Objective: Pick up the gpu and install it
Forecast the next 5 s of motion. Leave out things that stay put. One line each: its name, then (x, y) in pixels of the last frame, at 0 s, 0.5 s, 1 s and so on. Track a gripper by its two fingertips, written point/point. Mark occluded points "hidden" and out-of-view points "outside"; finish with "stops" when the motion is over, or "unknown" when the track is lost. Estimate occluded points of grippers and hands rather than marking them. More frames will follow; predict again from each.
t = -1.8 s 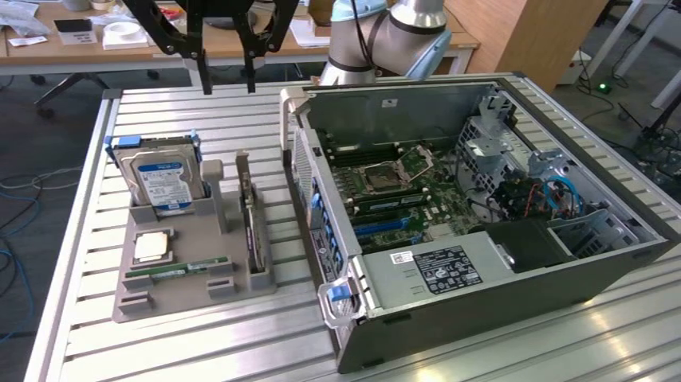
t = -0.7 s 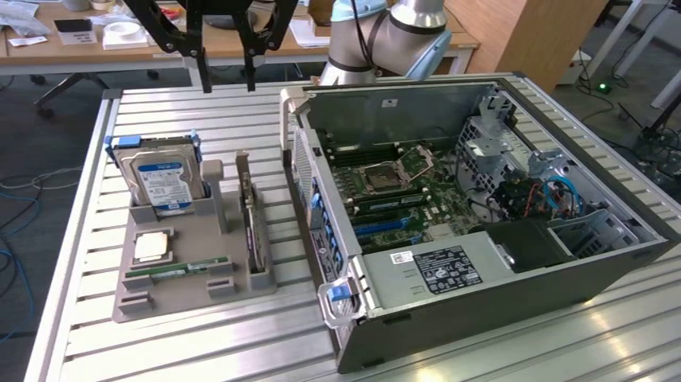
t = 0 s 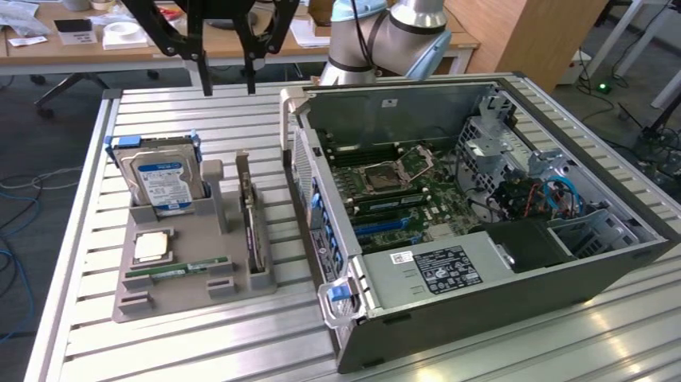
gripper: (249, 90)/(210, 91) (250, 97)/(212, 98) (251, 104)/(213, 106) (252, 112)/(215, 113) (252, 118)/(216, 120) (252, 119)/(216, 121) (253, 123)/(217, 125) (253, 130)/(218, 132) (254, 136)/(219, 138) (254, 142)/(220, 144) (254, 146)/(221, 148)

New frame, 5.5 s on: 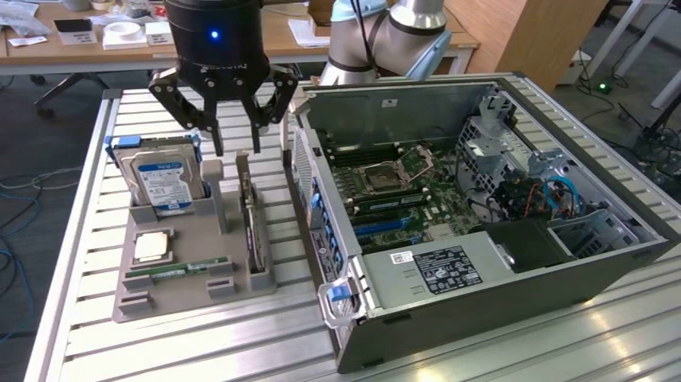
gripper: (255, 149)/(221, 151) (255, 155)/(222, 157) (256, 160)/(223, 163) (256, 166)/(224, 168) (257, 171)/(225, 173) (257, 175)/(226, 177) (257, 179)/(226, 181) stops

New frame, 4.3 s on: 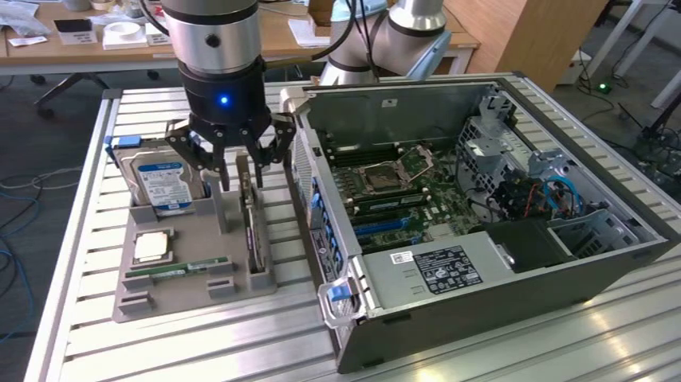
gripper: (258, 183)/(227, 186) (257, 183)/(227, 186) (258, 184)/(227, 187) (258, 187)/(228, 190) (258, 190)/(228, 192) (258, 192)/(229, 195) (259, 196)/(229, 198) (259, 198)/(230, 201) stops

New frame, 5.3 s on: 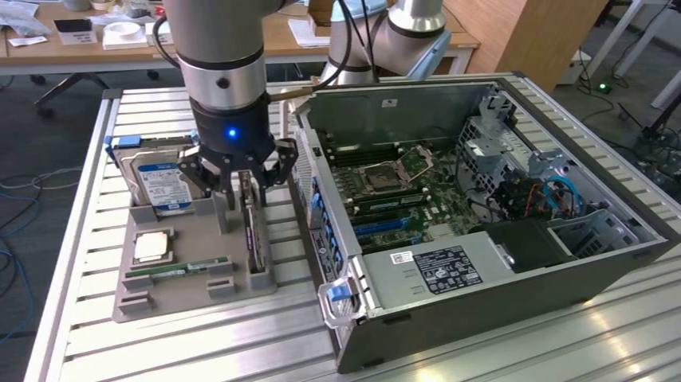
gripper: (261, 202)/(233, 205) (262, 203)/(233, 206) (262, 204)/(233, 207) (262, 208)/(234, 211) (262, 208)/(234, 211) (262, 210)/(234, 212) (262, 213)/(235, 216) (262, 216)/(235, 219) (263, 219)/(236, 222) stops

